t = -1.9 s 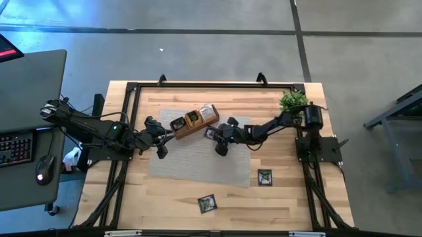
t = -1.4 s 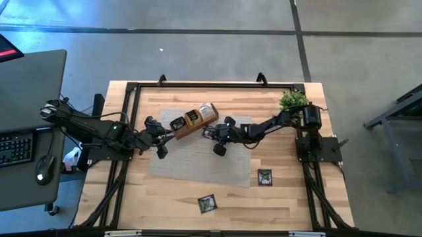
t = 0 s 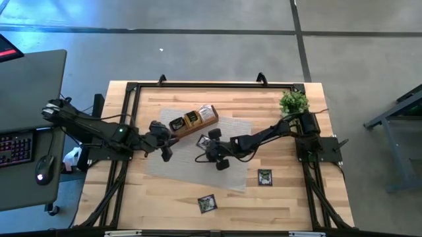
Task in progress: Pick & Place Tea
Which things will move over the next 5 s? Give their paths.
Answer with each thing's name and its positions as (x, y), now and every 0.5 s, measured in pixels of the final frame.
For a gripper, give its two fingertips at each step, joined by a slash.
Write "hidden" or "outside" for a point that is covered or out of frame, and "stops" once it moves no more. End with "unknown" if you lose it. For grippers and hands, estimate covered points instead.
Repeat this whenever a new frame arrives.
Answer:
wooden tea organizer box: (194, 122) (194, 122) (197, 120) (201, 117) stops
dark tea packet: (205, 142) (206, 142) (206, 142) (206, 142) (207, 143) (209, 140) (210, 136) (212, 133) (211, 131) (209, 129) hidden
robot's left gripper: (177, 137)/(179, 140) (188, 142)/(190, 144) (199, 143)/(201, 144) (199, 144)/(201, 145) (200, 145)/(200, 145) (200, 142)/(200, 142) (195, 131)/(195, 131) (195, 130)/(195, 130) (195, 130)/(195, 130) (191, 130)/(192, 131) (179, 115)/(182, 118)
robot's right gripper: (208, 150)/(208, 149) (214, 149)/(212, 144) (215, 150)/(214, 144) (210, 151)/(209, 145) (211, 150)/(209, 145) (215, 143)/(216, 137) (211, 130)/(211, 125) (202, 132)/(202, 127) (203, 130)/(203, 129) (203, 128)/(203, 128) (205, 118)/(205, 118)

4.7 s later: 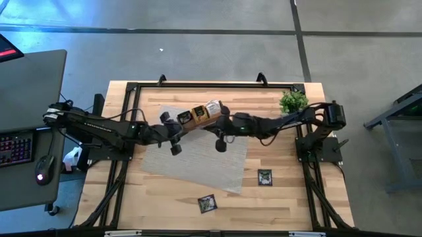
dark tea packet: (209, 128) hidden hidden hidden hidden hidden (185, 119) stops
robot's left gripper: (187, 128)/(188, 132) (174, 107)/(176, 110) (168, 106)/(170, 109) (167, 109)/(169, 111) (167, 109)/(169, 112) (169, 112)/(170, 115) (175, 122)/(176, 125) (188, 133)/(189, 136) (190, 138)/(191, 140) stops
robot's right gripper: (204, 128)/(204, 128) (199, 119)/(199, 119) (191, 120)/(191, 120) (192, 119)/(192, 118) (188, 114)/(186, 109) (198, 104)/(196, 100) (231, 118)/(232, 115) (218, 155)/(218, 155) (239, 162)/(239, 156) (265, 173)/(266, 166) (264, 175)/(264, 168)

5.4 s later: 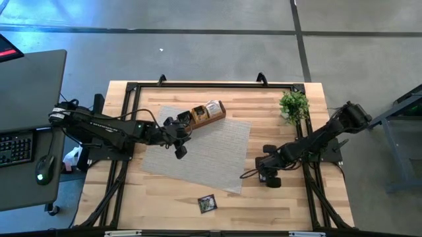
dark tea packet: (264, 175) (236, 157) (206, 131) (184, 120) stops
robot's left gripper: (190, 135)/(191, 138) (190, 135)/(191, 138) (185, 129)/(186, 132) (175, 123)/(177, 126) (175, 124)/(176, 126) (175, 124)/(177, 127) (175, 126)/(177, 128) (179, 129)/(181, 131) (185, 125)/(186, 127) stops
robot's right gripper: (265, 171)/(265, 167) (239, 153)/(239, 153) (203, 126)/(203, 126) (186, 117)/(186, 117) (184, 117)/(184, 115) (185, 119)/(185, 116) (186, 121)/(187, 117) (214, 115)/(215, 111) (215, 129)/(216, 125) stops

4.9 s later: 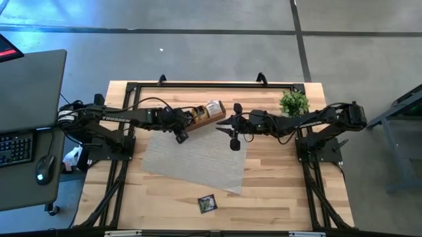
robot's left gripper: (183, 123)/(185, 127) (184, 123)/(184, 123) (179, 121)/(179, 121) (175, 118)/(175, 118) (178, 113)/(178, 113) (179, 117)/(179, 117) (178, 120)/(178, 120) (176, 117)/(178, 121) (162, 105)/(164, 107) (156, 107)/(156, 107) (156, 106)/(156, 106)
robot's right gripper: (216, 128)/(216, 124) (216, 128)/(216, 124) (216, 128)/(216, 124) (216, 128)/(216, 124) (216, 128)/(216, 124) (216, 128)/(216, 124) (216, 128)/(216, 125) (216, 129)/(216, 125) (208, 129)/(208, 129) (195, 125)/(195, 125) (187, 123)/(187, 123)

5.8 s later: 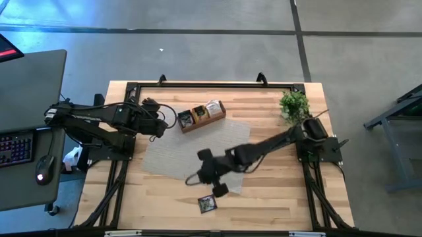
dark tea packet: (207, 203) (207, 203) (205, 204) (202, 204) (200, 204) (199, 205) (197, 203) (194, 199) (195, 198) (190, 158) (187, 128)
robot's left gripper: (156, 108)/(157, 108) (180, 156)/(180, 157) (181, 192)/(181, 192) (185, 204)/(185, 207) (190, 199)/(192, 203) (186, 202)/(189, 205) (187, 201)/(190, 204) (189, 198)/(191, 201) (191, 200)/(191, 200) (192, 164)/(192, 164) (181, 117)/(181, 117)
robot's right gripper: (200, 177)/(199, 176) (215, 200)/(213, 197) (213, 202)/(212, 202) (211, 201)/(211, 201) (208, 196)/(208, 196) (205, 198)/(205, 198) (204, 200)/(204, 200) (202, 193)/(202, 193) (202, 194)/(202, 193) (217, 175)/(216, 173) (219, 151)/(219, 149)

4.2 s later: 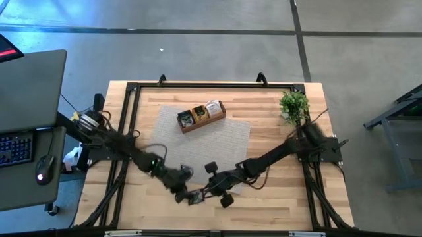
dark tea packet: (195, 197) (187, 132) (187, 125) (188, 120) (188, 121) (191, 129) (195, 136) (195, 136) (196, 137) (197, 138) (196, 140)
robot's left gripper: (192, 198)/(192, 198) (182, 138)/(182, 138) (177, 116)/(177, 116) (177, 118)/(177, 118) (176, 115)/(176, 117) (181, 112)/(181, 117) (180, 110)/(181, 114) (178, 108)/(180, 112) (187, 128)/(189, 130) (186, 138)/(189, 140) (188, 140)/(192, 141)
robot's right gripper: (204, 191)/(203, 190) (223, 164)/(222, 162) (219, 147)/(219, 145) (221, 146)/(221, 144) (222, 146)/(221, 144) (220, 146)/(220, 144) (213, 153)/(212, 152) (199, 145)/(198, 141) (200, 139)/(200, 137) (205, 144)/(205, 143) (202, 146)/(202, 146)

